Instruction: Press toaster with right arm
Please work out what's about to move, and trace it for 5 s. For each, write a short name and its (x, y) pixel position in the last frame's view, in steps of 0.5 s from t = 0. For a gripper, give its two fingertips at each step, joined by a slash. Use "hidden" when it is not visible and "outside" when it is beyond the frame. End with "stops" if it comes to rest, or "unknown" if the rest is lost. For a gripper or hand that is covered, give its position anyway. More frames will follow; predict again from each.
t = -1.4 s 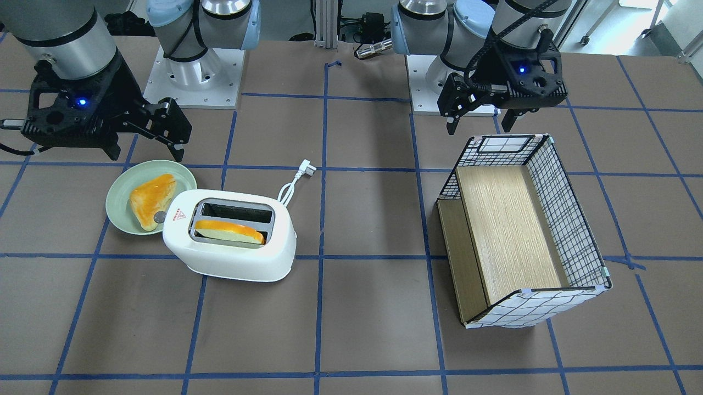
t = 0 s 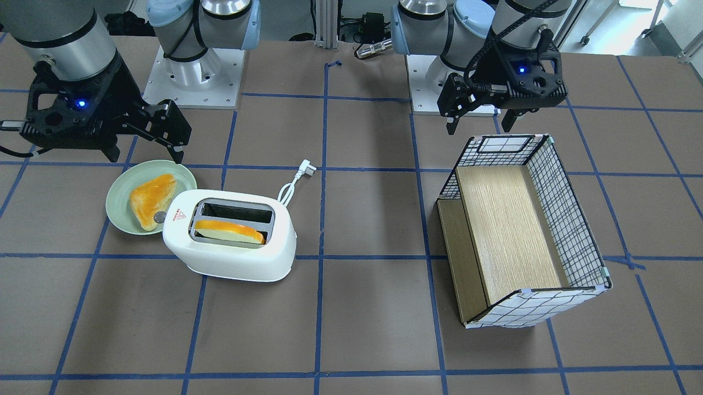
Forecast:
robot's right gripper: (178, 159)/(118, 158) (176, 159)/(117, 159) (146, 166)/(84, 170) (114, 186)/(69, 192) (112, 208)/(105, 209) (141, 209)/(141, 209) (138, 214)/(138, 214) (145, 216)/(145, 216) (158, 213)/(157, 213) (165, 211)/(165, 211) (164, 215)/(164, 215)

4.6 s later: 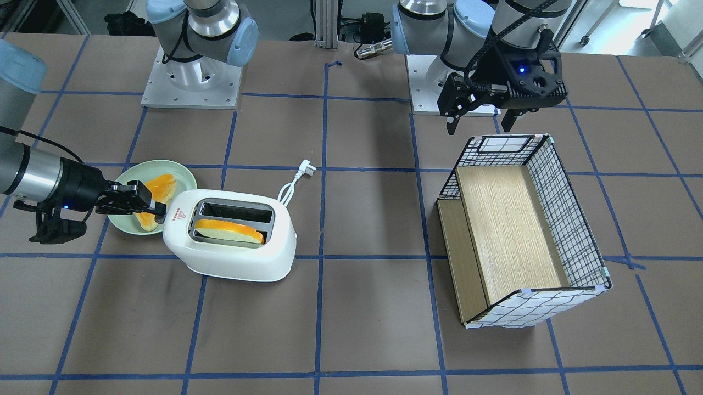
robot's right gripper: (165, 211)/(165, 211) (164, 216)/(164, 216) (165, 222)/(165, 222) (170, 224)/(170, 224) (161, 224)/(161, 224) (137, 219)/(137, 219) (100, 202)/(85, 201) (94, 188)/(40, 182) (147, 176)/(89, 171) (181, 173)/(121, 174) (188, 171)/(127, 175)

